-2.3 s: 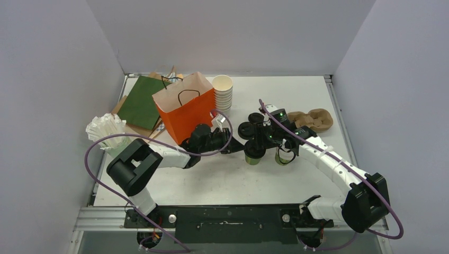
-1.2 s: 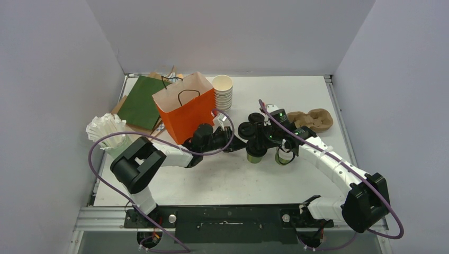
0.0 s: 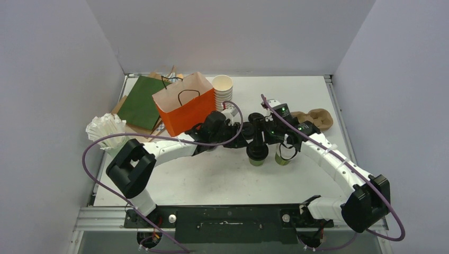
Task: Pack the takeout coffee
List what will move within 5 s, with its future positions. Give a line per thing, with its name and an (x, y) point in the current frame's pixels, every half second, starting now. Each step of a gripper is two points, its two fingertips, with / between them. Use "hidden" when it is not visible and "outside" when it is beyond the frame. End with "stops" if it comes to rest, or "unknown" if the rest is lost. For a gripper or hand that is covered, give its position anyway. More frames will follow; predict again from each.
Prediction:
orange paper bag: (185, 109) (185, 109) (185, 109) (185, 109) (185, 109) (185, 109) (185, 109) (185, 109) (185, 109) (182, 112) (177, 118)
green cup with black lid: (257, 153) (260, 154) (260, 154) (260, 154) (260, 153) (259, 151) (254, 149) (255, 143) (254, 132) (252, 124) (252, 122)
left gripper: (248, 145)/(249, 141) (247, 136)/(248, 131) (222, 127)/(227, 119) (182, 118)/(183, 106) (161, 115)/(159, 105) (159, 114)/(157, 106) (160, 116)/(158, 109) (161, 110)/(159, 104) (161, 106)/(159, 101) (156, 107)/(155, 102) (151, 116)/(151, 112)
right gripper: (262, 145)/(255, 140) (265, 148)/(254, 144) (267, 152)/(252, 146) (267, 154)/(251, 149) (267, 153)/(251, 148) (266, 151)/(250, 146) (263, 149)/(246, 143) (264, 143)/(247, 138) (259, 137)/(248, 125) (256, 132)/(249, 116) (256, 131)/(250, 114)

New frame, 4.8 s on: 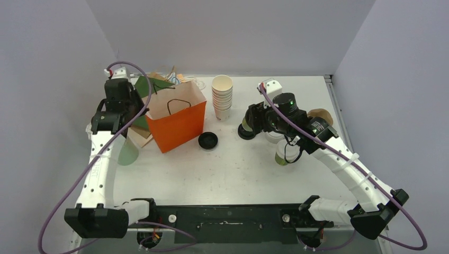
orange paper bag: (176, 116) (177, 121) (209, 137) (224, 147) (224, 147) (223, 146) (220, 146) (219, 148) (221, 153) (224, 157) (227, 160)
green cup with black lid: (252, 122) (251, 122) (254, 120) (260, 116) (263, 113) (255, 117) (237, 126) (227, 138) (223, 151) (222, 158) (222, 160)
black cup lid: (208, 140) (208, 140) (235, 163) (250, 176) (250, 176) (250, 176) (250, 176) (250, 176) (250, 176) hidden hidden
left gripper: (147, 112)/(146, 107) (161, 125)/(161, 121) (185, 131)/(187, 129) (199, 131)/(201, 128) (204, 125)/(207, 120) (209, 127)/(212, 123) (206, 124)/(209, 119) (207, 129)/(209, 125) (210, 141)/(212, 137) (215, 148)/(216, 145) (220, 152)/(220, 149)
right gripper: (256, 131)/(250, 114) (255, 131)/(249, 114) (258, 130)/(251, 112) (264, 128)/(257, 109) (270, 126)/(264, 104) (263, 129)/(258, 106) (246, 135)/(238, 115) (236, 144)/(225, 129) (231, 154)/(217, 149) (231, 159)/(215, 159) (234, 159)/(218, 160)

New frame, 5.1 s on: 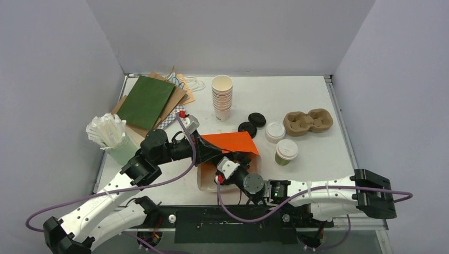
right gripper: (235, 159)/(219, 161) (230, 159)/(213, 160) (231, 159)/(213, 160) (230, 160)/(213, 161) (229, 161)/(211, 162) (228, 161)/(211, 163) (228, 161)/(211, 163) (227, 160)/(210, 163) (225, 159)/(209, 162) stops

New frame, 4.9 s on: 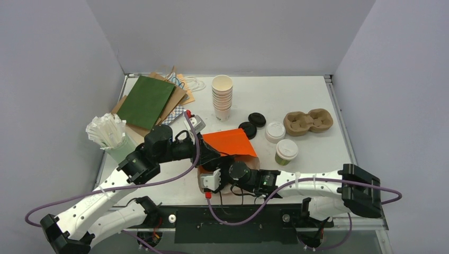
left gripper: (219, 156)/(220, 154) (219, 157)/(220, 154) (221, 157)/(221, 154) (222, 155)/(223, 152) (223, 156)/(223, 154) (222, 155)/(223, 152) (215, 143)/(216, 140) (208, 132)/(209, 129) (194, 117)/(196, 114) (199, 127)/(200, 124) (202, 132)/(203, 129)

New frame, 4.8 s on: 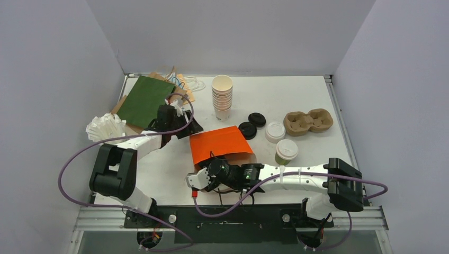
orange paper bag: (222, 156) (220, 160) (217, 164) (214, 166) (217, 164) (220, 163) (223, 163) (222, 162) (220, 161) (218, 159) (217, 157)
left gripper: (202, 131)/(203, 128) (203, 134)/(204, 131) (203, 137)/(204, 134) (202, 139)/(203, 136) (201, 139)/(203, 136) (199, 140)/(203, 136) (197, 142)/(203, 136) (195, 143)/(203, 136) (193, 144)/(201, 137) stops
right gripper: (217, 156)/(201, 161) (214, 158)/(199, 164) (211, 159)/(195, 165) (208, 161)/(193, 167) (212, 161)/(196, 166) (217, 160)/(201, 165) (222, 160)/(205, 163) (220, 160)/(203, 164) (215, 160)/(199, 165) (212, 160)/(196, 166) (211, 158)/(196, 163)

